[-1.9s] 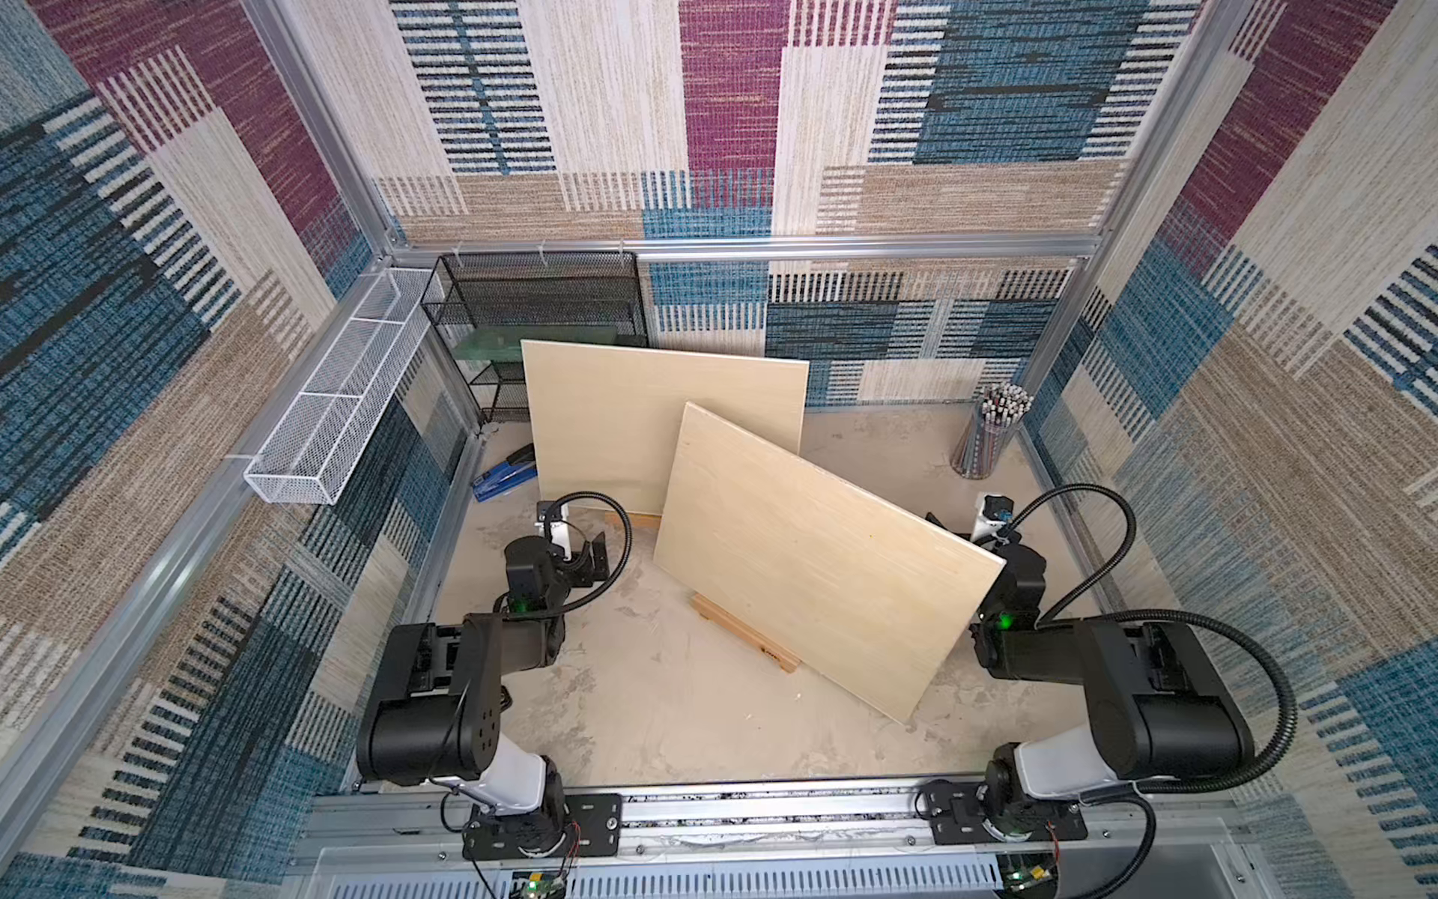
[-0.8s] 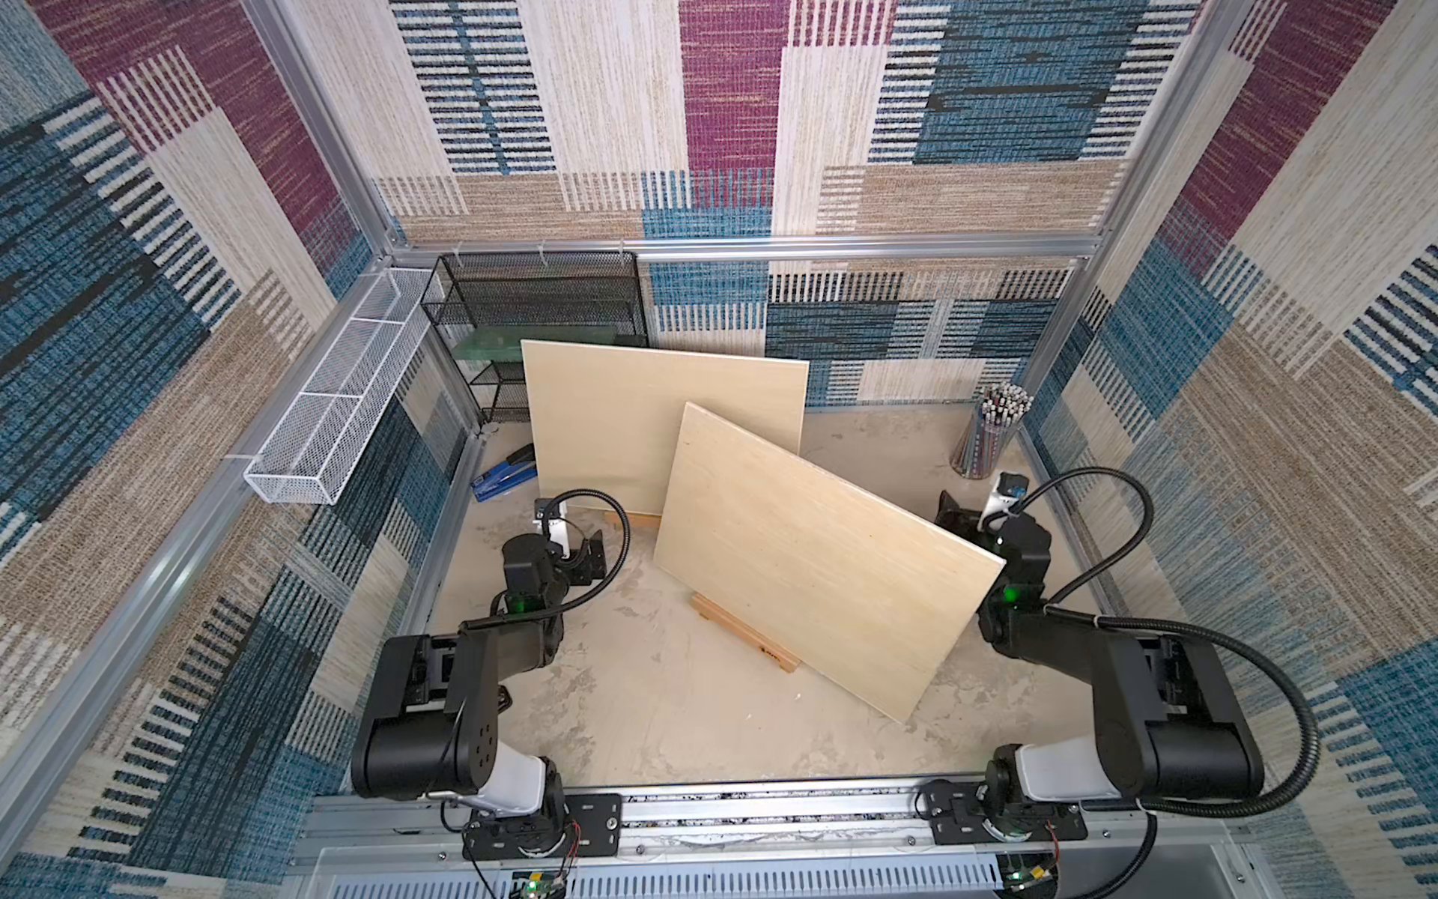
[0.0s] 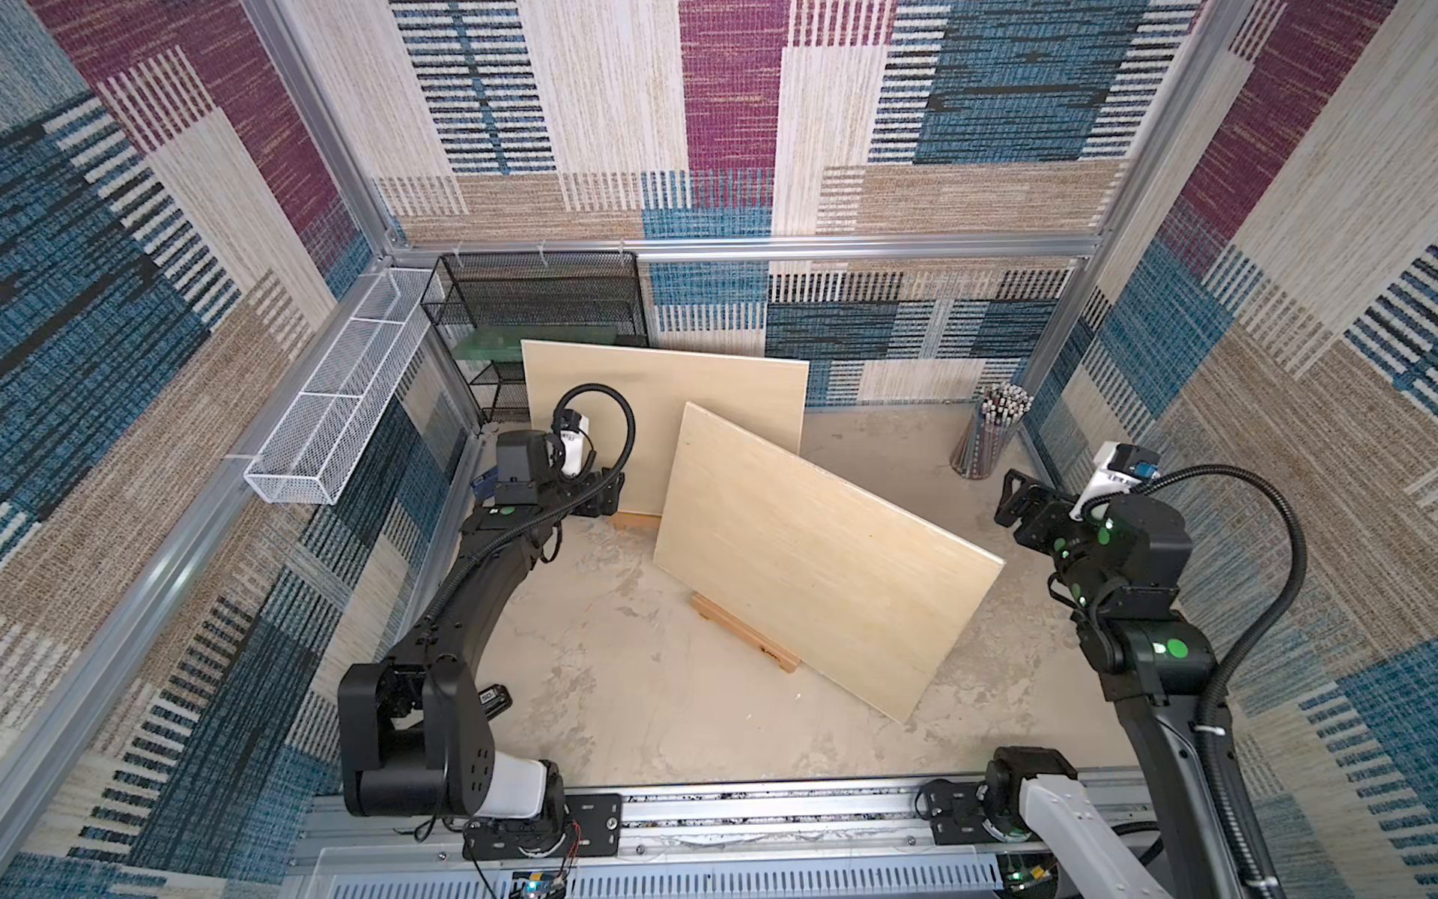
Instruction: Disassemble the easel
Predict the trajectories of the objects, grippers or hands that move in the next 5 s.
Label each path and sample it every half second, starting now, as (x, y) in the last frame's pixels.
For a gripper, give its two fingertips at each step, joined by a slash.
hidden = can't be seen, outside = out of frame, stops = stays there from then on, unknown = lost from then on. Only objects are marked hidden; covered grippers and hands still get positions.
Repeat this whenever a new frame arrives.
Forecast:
light plywood board: (813, 560) (813, 560) (813, 560) (813, 560) (794, 543) (787, 520) (781, 503) stops
small wooden easel: (768, 566) (768, 566) (768, 566) (768, 566) (765, 561) (770, 547) (775, 536) stops
robot's left gripper: (576, 472)/(621, 477) (594, 468)/(638, 475) (606, 462)/(649, 472) (611, 464)/(653, 475) (619, 471)/(660, 482) (619, 472)/(658, 483) (633, 461)/(668, 472) (644, 470)/(674, 481) (654, 488)/(679, 496) (654, 490)/(673, 496) (649, 495)/(667, 502)
robot's right gripper: (1010, 473)/(1072, 498) (1002, 510)/(1057, 530) (964, 569)/(1008, 590) (930, 592)/(971, 601) (888, 573)/(931, 574) (906, 543)/(954, 546) (902, 516)/(947, 513) (895, 526)/(927, 517) (899, 534)/(931, 524) (897, 520)/(916, 515) (885, 515)/(901, 512)

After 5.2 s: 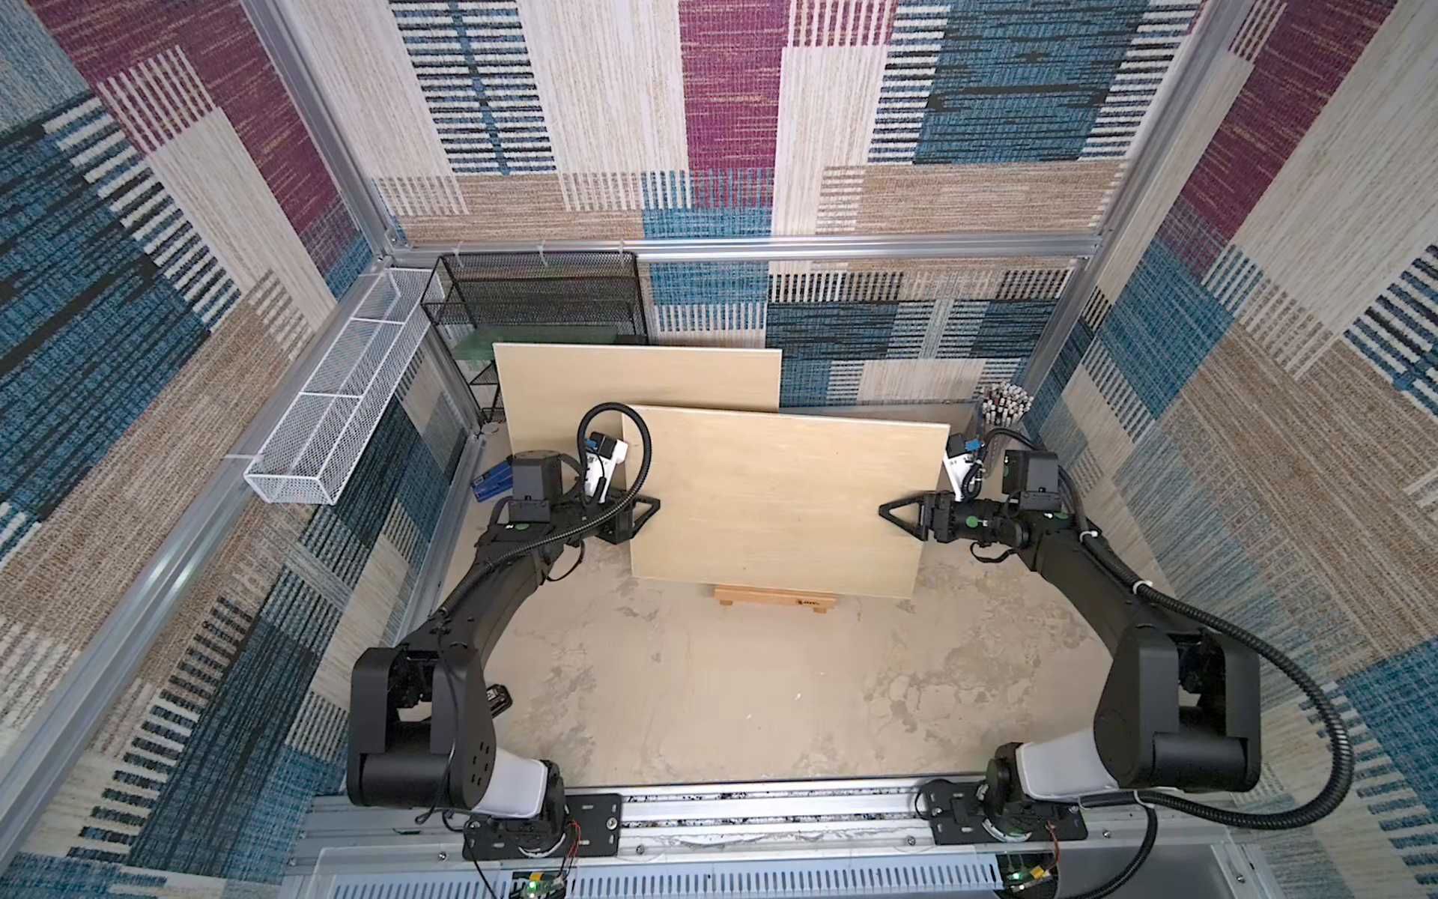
light plywood board: (780, 501) (777, 502) (786, 501) (791, 492) (802, 497) (827, 494) (854, 492) (851, 506) (833, 524) (811, 557) (794, 589)
robot's left gripper: (645, 499)/(663, 505) (644, 497)/(661, 503) (652, 487)/(661, 492) (658, 475)/(660, 478) (661, 462)/(668, 467) (679, 447)/(693, 451) (711, 468)/(726, 471) (715, 471)/(720, 470) (692, 488)/(699, 486) (675, 522)/(684, 520) (651, 553)/(664, 549)
robot's right gripper: (878, 512)/(894, 509) (881, 515)/(892, 508) (882, 512)/(886, 509) (896, 501)/(896, 498) (908, 514)/(909, 512) (939, 514)/(939, 513) (971, 481)/(973, 481) (966, 496)/(968, 497) (939, 521)/(940, 524) (920, 540)/(922, 544) (904, 570)/(908, 577)

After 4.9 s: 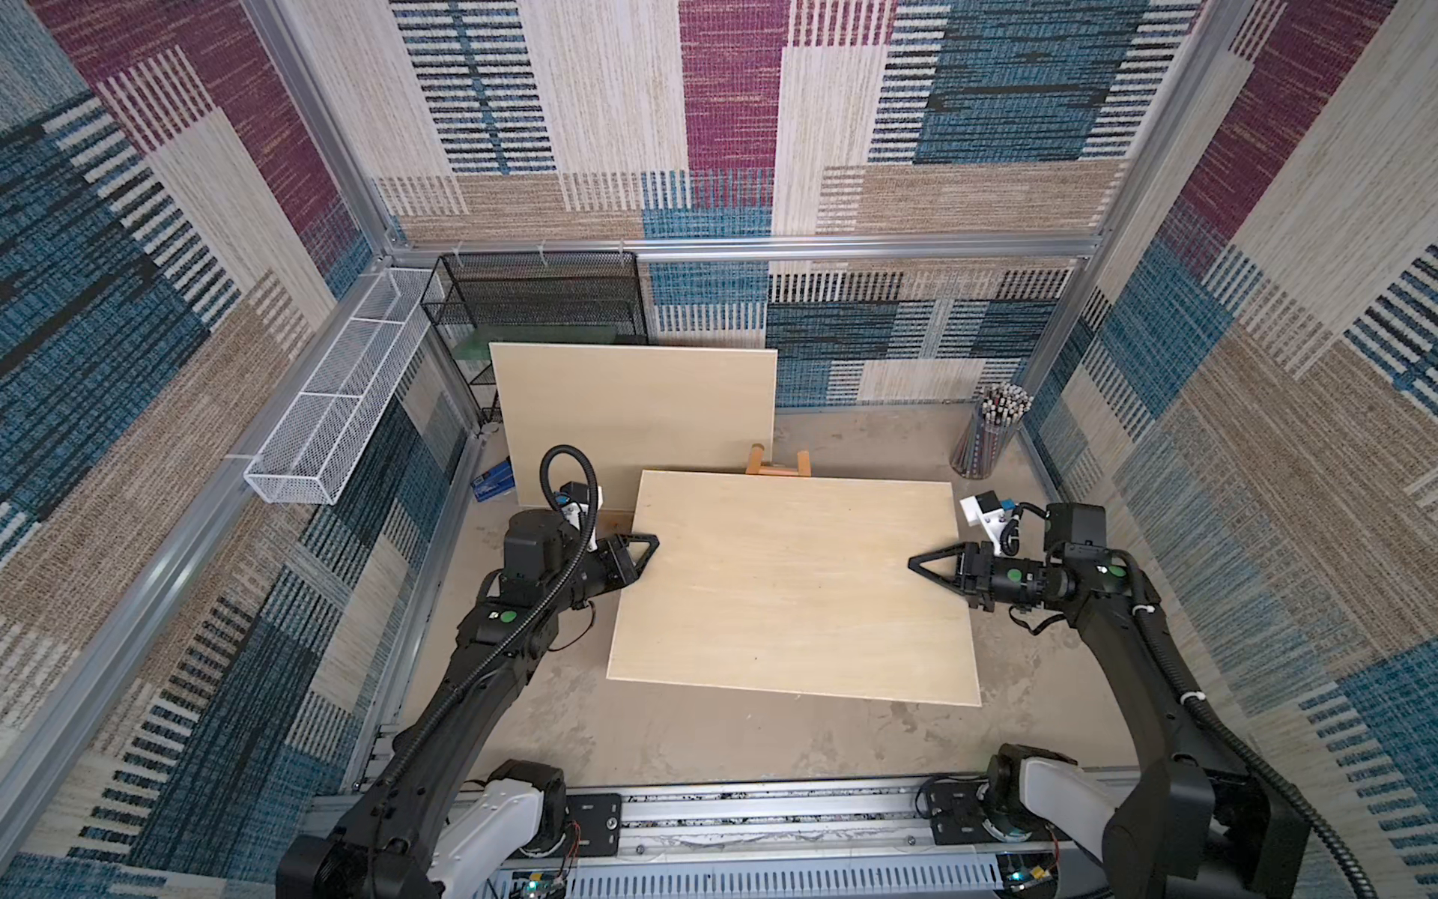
light plywood board: (795, 584) (782, 620) (769, 622) (760, 617) (759, 649) (759, 676) (782, 650) (782, 668) (782, 668) (813, 663) (881, 668)
small wooden easel: (775, 524) (775, 524) (777, 514) (781, 494) stops
robot's left gripper: (653, 548)/(665, 544) (638, 588)/(654, 583) (629, 611)/(646, 603) (618, 620)/(636, 611) (610, 651)/(630, 644) (689, 631)/(691, 630) (694, 598)/(707, 597) (644, 628)/(670, 621) (621, 671)/(657, 660) (662, 662)/(693, 657) (734, 661)/(762, 661)
robot's right gripper: (905, 565)/(909, 572) (890, 596)/(897, 606) (878, 597)/(885, 609) (853, 573)/(860, 583) (854, 593)/(862, 601) (851, 632)/(858, 640) (886, 604)/(892, 614) (912, 598)/(944, 629) (897, 553)/(937, 581) (897, 537)/(935, 562) (894, 539)/(932, 563)

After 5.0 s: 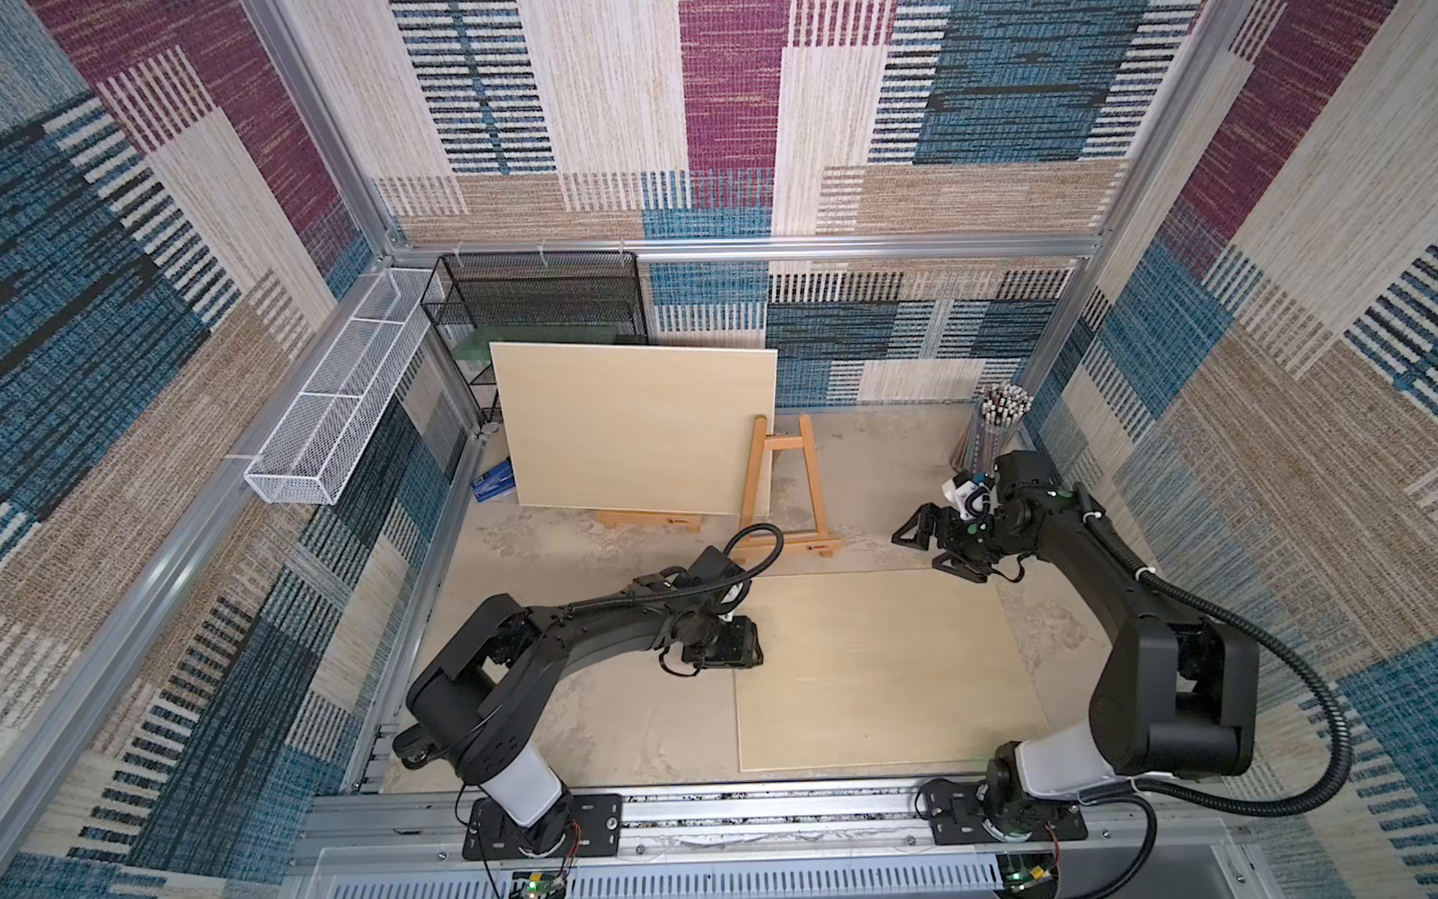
light plywood board: (881, 668) (939, 674) (944, 674) (944, 674) (944, 674) (947, 674) (964, 674) stops
small wooden easel: (782, 490) (782, 490) (782, 490) (782, 490) (782, 490) (782, 490) (782, 490) (782, 490) (782, 490) (787, 489) (811, 486)
robot's left gripper: (734, 661)/(762, 661) (778, 660)/(808, 660) (664, 613)/(704, 607) (636, 609)/(676, 602) (638, 612)/(678, 604) (637, 614)/(677, 606) (636, 615)/(677, 607) (636, 615)/(677, 607) (636, 599)/(678, 591) stops
robot's right gripper: (894, 539)/(932, 563) (881, 541)/(922, 563) (784, 609)/(836, 608) (768, 662)/(823, 650) (797, 669)/(852, 658) (772, 678)/(826, 660) (804, 678)/(859, 663) (811, 666)/(866, 650) (807, 508)/(859, 507) (802, 487)/(836, 480) (813, 481)/(830, 476)

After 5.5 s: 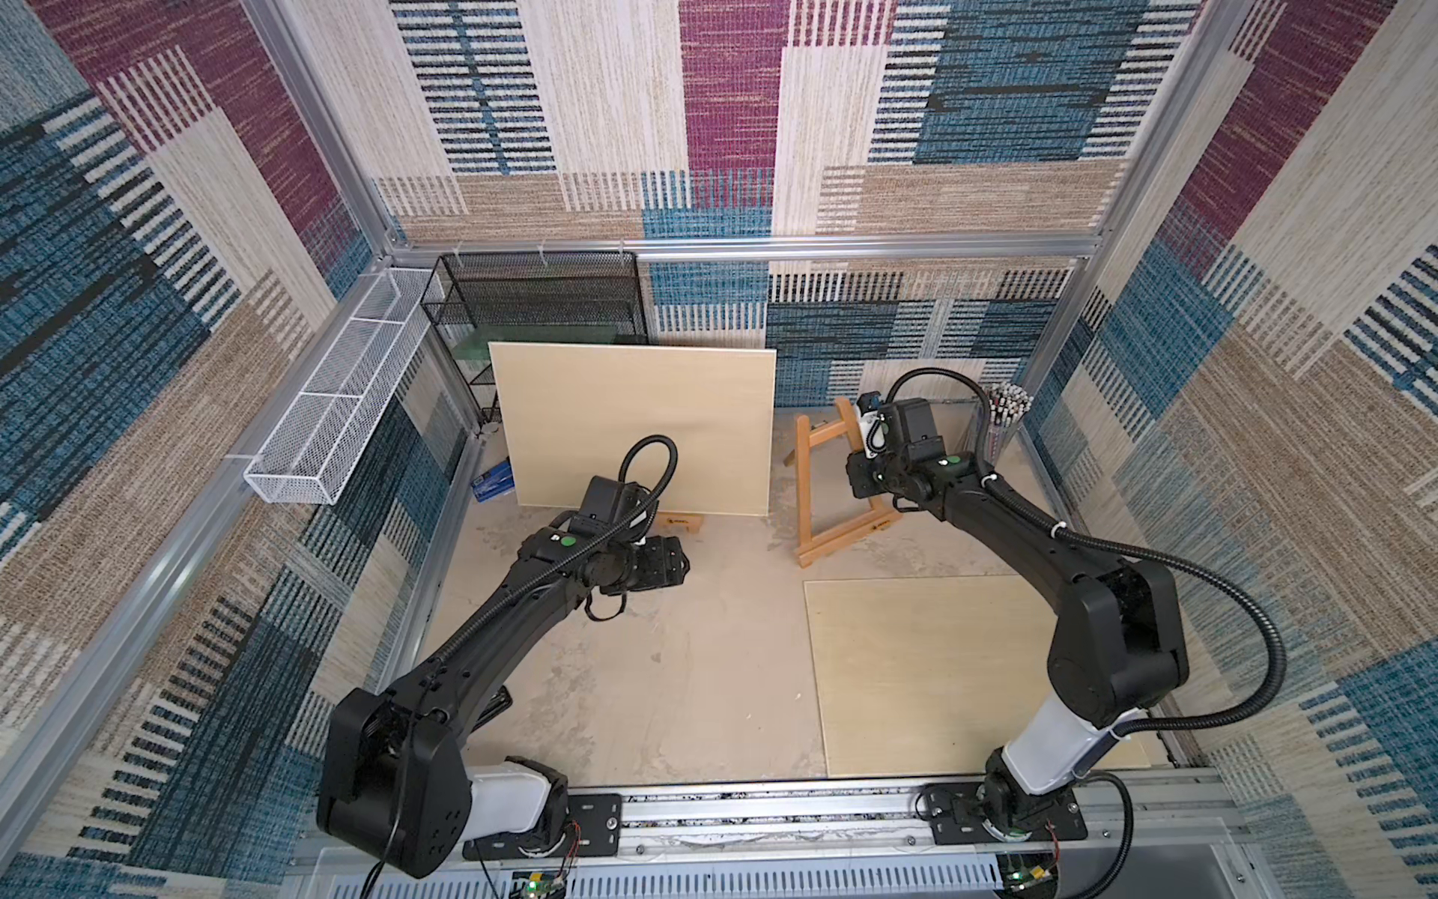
small wooden easel: (836, 483) (810, 549) (779, 564) (749, 582) (715, 612) (682, 643) (667, 654) (655, 664) (645, 674) (633, 684) (620, 685)
robot's left gripper: (646, 573)/(687, 565) (663, 519)/(699, 515) (700, 528)/(727, 529) (709, 593)/(732, 593) (622, 608)/(658, 601) (563, 576)/(608, 566) (553, 572)/(600, 561) (554, 577)/(601, 567) (553, 576)/(600, 565) (557, 573)/(603, 563) (557, 564)/(603, 555)
robot's right gripper: (848, 467)/(866, 463) (824, 521)/(841, 514) (783, 543)/(799, 536) (747, 552)/(763, 546) (727, 597)/(742, 592) (699, 624)/(706, 623) (682, 634)/(700, 631) (666, 644)/(697, 640) (660, 657)/(693, 652) (636, 675)/(669, 671) (651, 623)/(687, 622)

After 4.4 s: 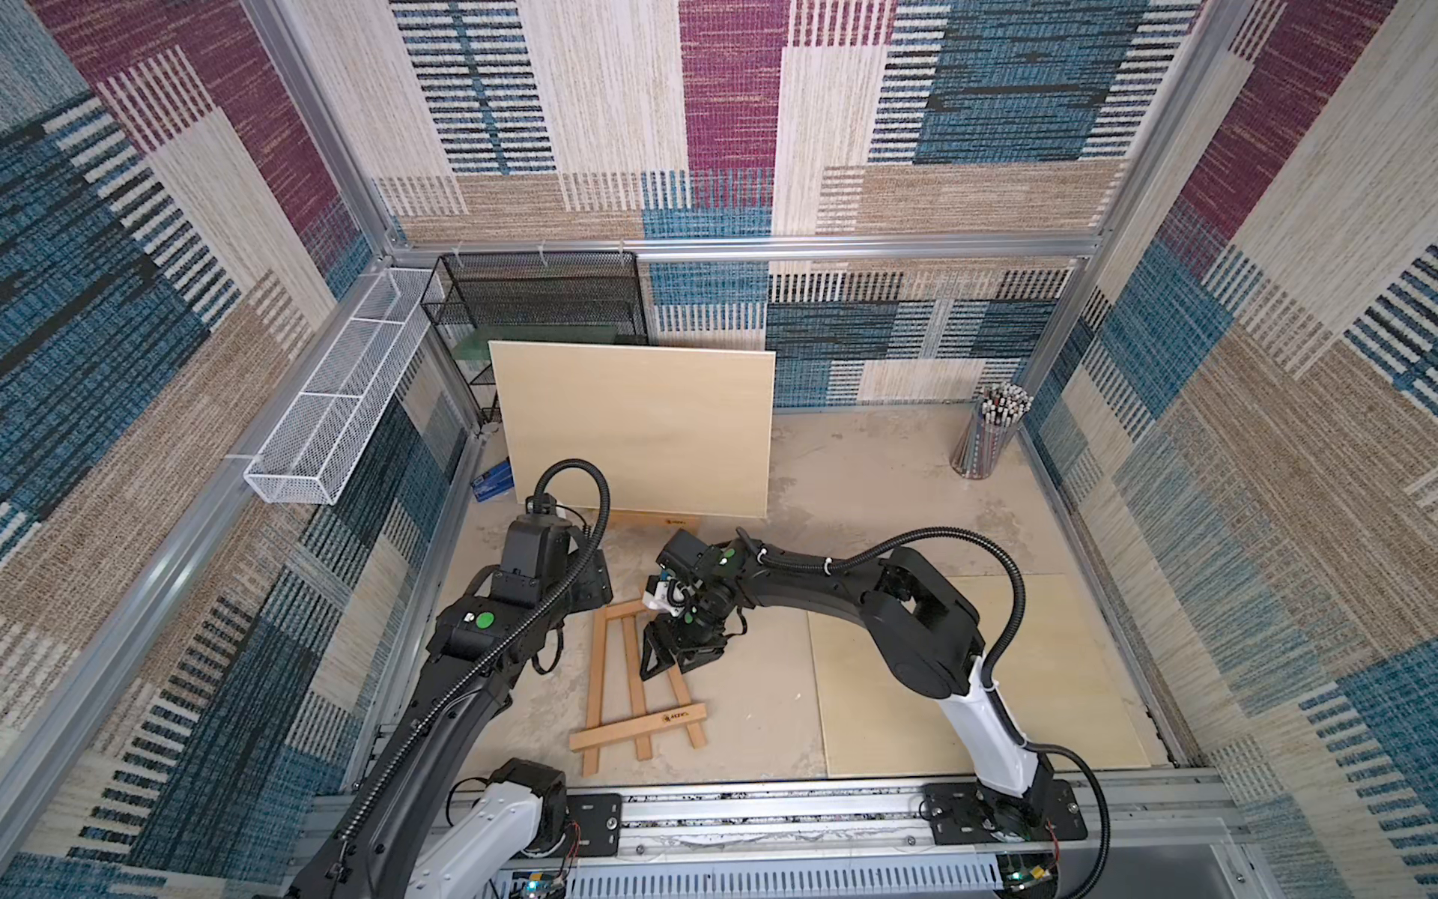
robot's left gripper: (557, 574)/(603, 565) (557, 565)/(603, 556) (567, 535)/(611, 526) (550, 502)/(590, 489) (523, 468)/(558, 454) (505, 451)/(537, 437) (485, 439)/(520, 425) (498, 421)/(530, 413) (518, 411)/(541, 410) (531, 414)/(547, 416) (542, 420)/(552, 422)
robot's right gripper: (643, 675)/(677, 670) (634, 656)/(667, 655) (739, 503)/(780, 498) (777, 450)/(804, 442) (756, 439)/(769, 429) (749, 439)/(757, 432) (751, 438)/(755, 434) (749, 437)/(753, 432) (757, 426)/(760, 418) stops

